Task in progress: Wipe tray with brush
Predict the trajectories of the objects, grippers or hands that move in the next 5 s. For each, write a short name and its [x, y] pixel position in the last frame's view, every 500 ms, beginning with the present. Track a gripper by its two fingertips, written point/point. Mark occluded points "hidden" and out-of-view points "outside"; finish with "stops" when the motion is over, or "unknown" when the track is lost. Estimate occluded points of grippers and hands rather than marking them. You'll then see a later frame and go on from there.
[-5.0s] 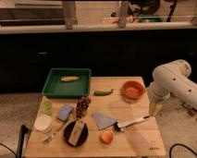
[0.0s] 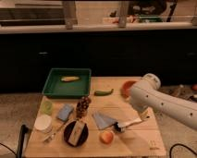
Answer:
robot's right gripper: [142, 119]/[125, 102] [144, 118]/[126, 103] [146, 118]/[127, 104] [148, 118]/[128, 106] [149, 118]/[129, 107] [149, 118]/[129, 109] [148, 120]/[128, 110] [147, 124]/[128, 111] [144, 128]/[127, 113] [139, 126]/[130, 117] [137, 122]/[136, 121]

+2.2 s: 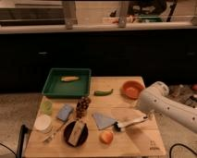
white dish brush with black bristles: [131, 123] [131, 123] [131, 123] [131, 123] [131, 123] [131, 123] [132, 125] [133, 125] [131, 121] [128, 117] [125, 112]
robot's right gripper: [149, 118]/[129, 108] [149, 118]/[129, 109] [148, 121]/[128, 110] [146, 126]/[128, 112] [142, 128]/[128, 114] [137, 124]/[133, 119] [136, 122]/[135, 121] [141, 118]/[140, 117] [143, 113]/[141, 112] [142, 108]/[141, 107] [135, 103]/[133, 103]

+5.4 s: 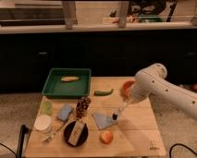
white dish brush with black bristles: [123, 109] [117, 105] [111, 101] [106, 97] [100, 93] [95, 90] [93, 88] [89, 87] [88, 84] [88, 80] [82, 78]
robot's right gripper: [130, 100]/[129, 100] [124, 96]/[123, 96] [116, 92]/[115, 91] [111, 88]/[110, 88] [105, 85]/[104, 84] [101, 82]/[100, 81] [98, 80]/[97, 79] [95, 79]/[94, 78] [96, 77]/[95, 76] [95, 73]/[95, 72] [87, 72]/[86, 72]

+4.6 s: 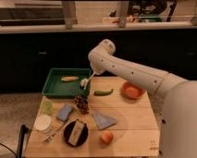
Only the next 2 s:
white dish brush with black bristles: [88, 79] [80, 78] [79, 77] [82, 80] [85, 81]
robot's right gripper: [94, 73]/[93, 72] [85, 72]/[85, 71] [84, 72]/[83, 71] [87, 74]/[86, 73] [90, 76]/[89, 75]

